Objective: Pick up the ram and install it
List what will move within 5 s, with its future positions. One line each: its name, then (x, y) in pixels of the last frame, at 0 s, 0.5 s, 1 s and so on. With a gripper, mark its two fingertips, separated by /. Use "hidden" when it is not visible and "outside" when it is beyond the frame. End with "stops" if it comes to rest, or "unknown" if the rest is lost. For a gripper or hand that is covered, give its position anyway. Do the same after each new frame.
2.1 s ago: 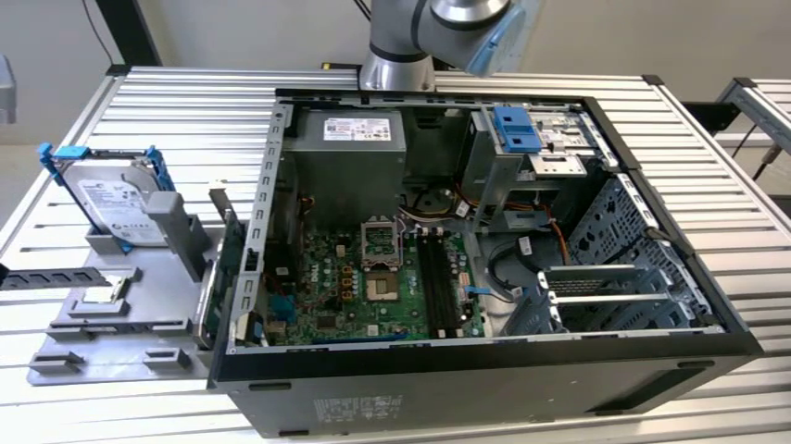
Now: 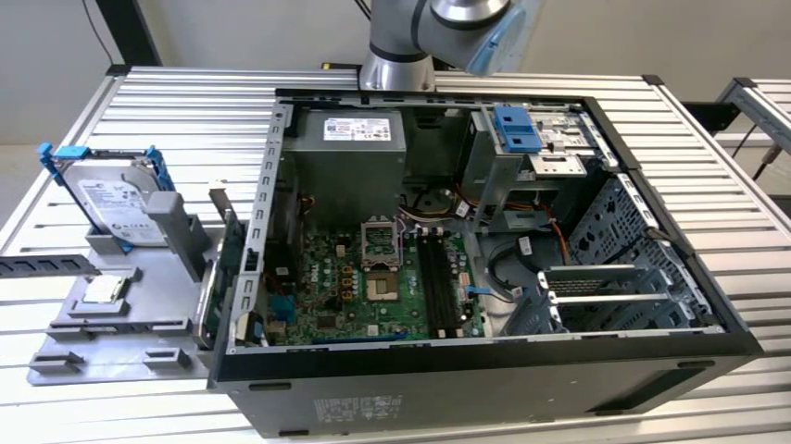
RAM stick: (6, 268) (5, 265) (3, 263) (2, 260) (1, 258) (0, 257) (0, 257) (0, 254) (0, 251) stops

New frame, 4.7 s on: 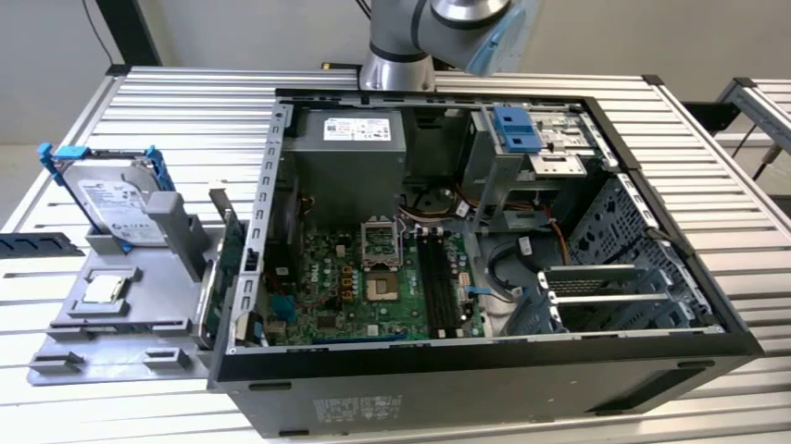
RAM stick: (0, 247) (1, 246) (2, 245) (10, 245) (18, 245) (28, 245) (38, 244) (47, 244) (56, 244) (69, 244) (82, 244)
gripper: outside outside outside outside outside outside outside (7, 244)/(7, 244) (21, 244)/(21, 244) (34, 243)/(34, 243) (48, 243)/(48, 243)

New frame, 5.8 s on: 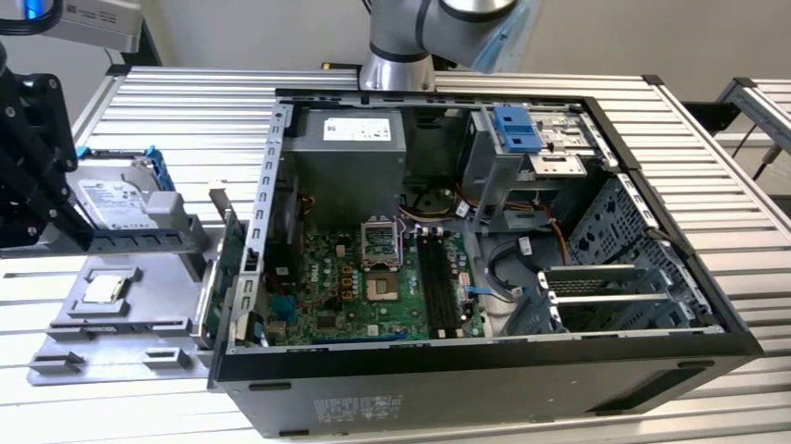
RAM stick: (103, 243) (113, 242) (124, 242) (136, 241) (148, 241) (162, 241) (175, 240) (191, 239) (205, 238) (219, 238) (234, 237)
gripper: (71, 242)/(71, 242) (84, 242)/(84, 242) (98, 241)/(98, 241) (111, 241)/(111, 241) (124, 240)/(124, 240) (141, 239)/(141, 239) (157, 239)/(157, 239) (172, 238)/(172, 238) (189, 237)/(189, 237) (204, 237)/(204, 237) (219, 236)/(219, 236)

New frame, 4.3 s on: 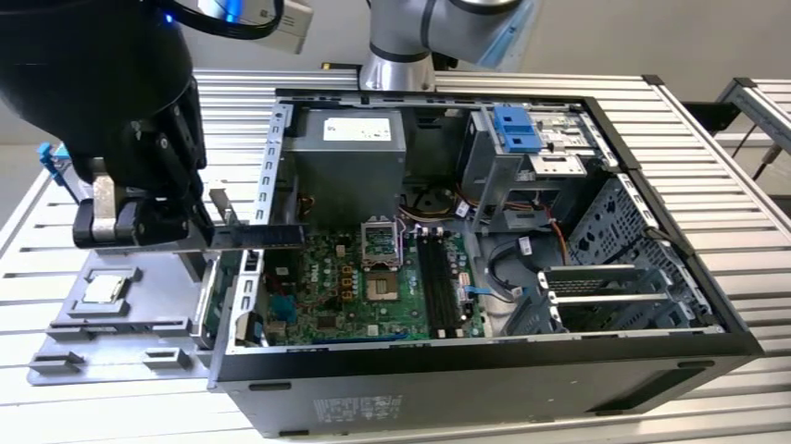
RAM stick: (214, 238) (228, 237) (242, 236) (256, 236) (269, 235) (284, 234) (298, 234) (311, 233) (323, 233) (335, 232) (346, 231)
gripper: (198, 237)/(198, 237) (213, 236)/(213, 236) (228, 236)/(228, 236) (242, 235)/(242, 235) (257, 235)/(257, 235) (272, 234)/(272, 234) (286, 233)/(286, 233) (300, 232)/(300, 232) (313, 232)/(313, 232) (326, 231)/(326, 231) (338, 231)/(338, 231)

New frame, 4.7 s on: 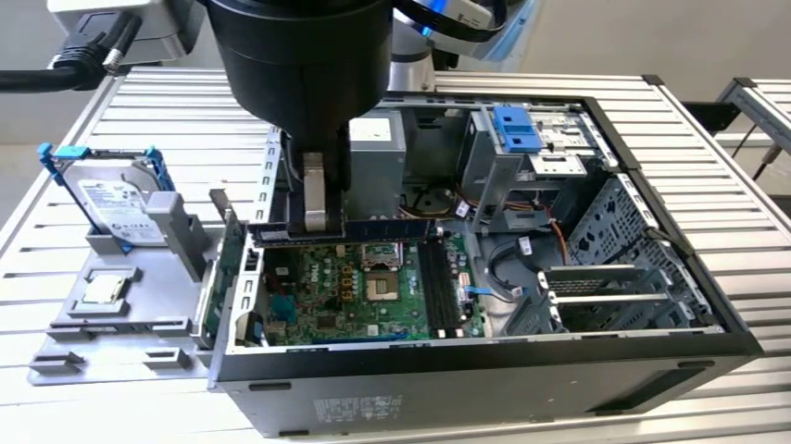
RAM stick: (340, 232) (350, 230) (360, 229) (370, 229) (380, 228) (389, 227) (400, 226) (413, 225) (426, 223) (439, 222) (446, 222)
gripper: (331, 231)/(331, 231) (342, 230)/(342, 230) (351, 229)/(351, 229) (361, 228)/(361, 228) (373, 227)/(373, 227) (383, 226)/(383, 226) (394, 226)/(394, 226) (404, 224)/(404, 224) (418, 222)/(418, 222) (433, 221)/(433, 221) (437, 221)/(437, 221)

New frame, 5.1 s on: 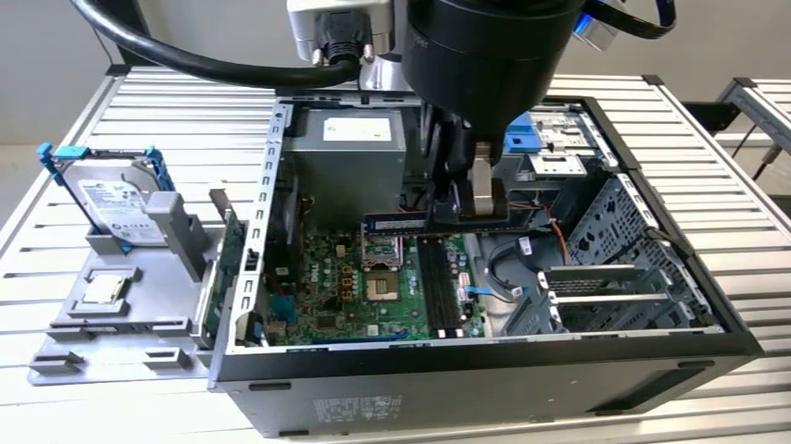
RAM stick: (447, 222) (447, 222) (446, 218) (445, 212) (444, 207) (443, 201) (442, 196) (441, 192) (440, 187) (439, 179) (439, 173)
gripper: (437, 221)/(437, 221) (438, 221)/(438, 221) (437, 219)/(437, 219) (436, 212)/(436, 212) (434, 205)/(434, 205) (433, 199)/(433, 199) (432, 194)/(432, 194) (431, 190)/(431, 190) (430, 186)/(430, 186) (428, 179)/(428, 179) (426, 170)/(426, 170)

